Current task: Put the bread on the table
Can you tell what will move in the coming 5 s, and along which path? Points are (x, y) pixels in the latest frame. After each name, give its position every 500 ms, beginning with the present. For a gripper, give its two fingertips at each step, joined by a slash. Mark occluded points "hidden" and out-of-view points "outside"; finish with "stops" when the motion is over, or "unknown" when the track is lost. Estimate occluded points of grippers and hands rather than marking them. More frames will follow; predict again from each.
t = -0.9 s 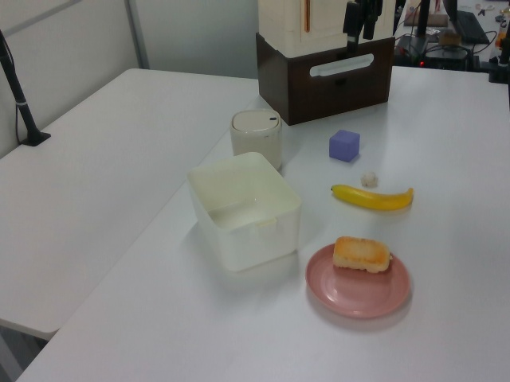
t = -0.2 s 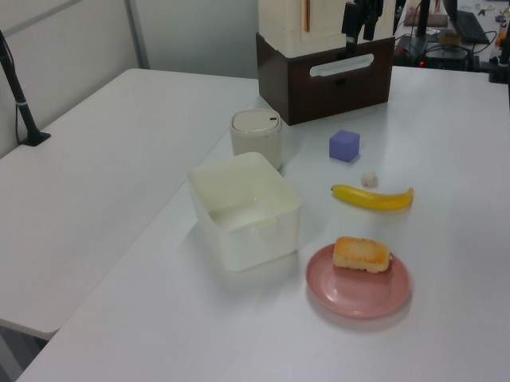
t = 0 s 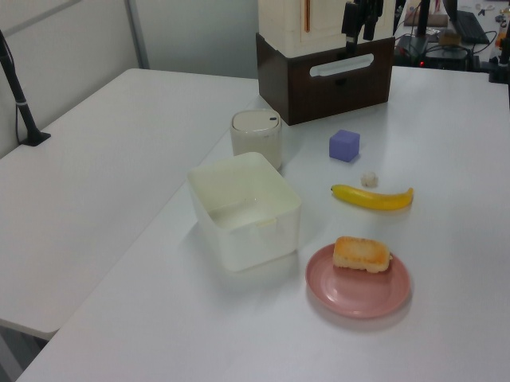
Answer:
toasted bread piece: (362, 255) (362, 255) (362, 255) (362, 255) (362, 255) (362, 255) (361, 257) (354, 253) (357, 230) (357, 179) (347, 153)
pink plate: (358, 279) (358, 279) (358, 279) (358, 279) (358, 279) (358, 279) (357, 279) (353, 269) stops
gripper: (367, 41)/(351, 53) (367, 41)/(351, 54) (367, 53)/(351, 66) (362, 76)/(348, 91) (361, 94)/(350, 110) (371, 180)/(361, 205) (376, 216)/(367, 248) (363, 239)/(356, 267) (360, 233)/(359, 238) (362, 170)/(362, 173) (359, 143)/(358, 145)

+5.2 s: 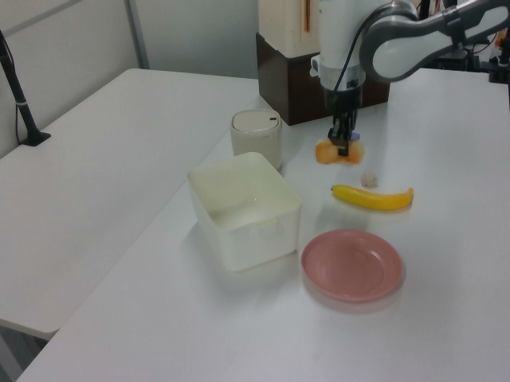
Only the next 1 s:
toasted bread piece: (339, 151) (358, 199) (369, 214)
yellow banana: (372, 199) (381, 194) (385, 192)
gripper: (345, 152)/(344, 155) (340, 163)/(332, 178) (355, 98)/(339, 118)

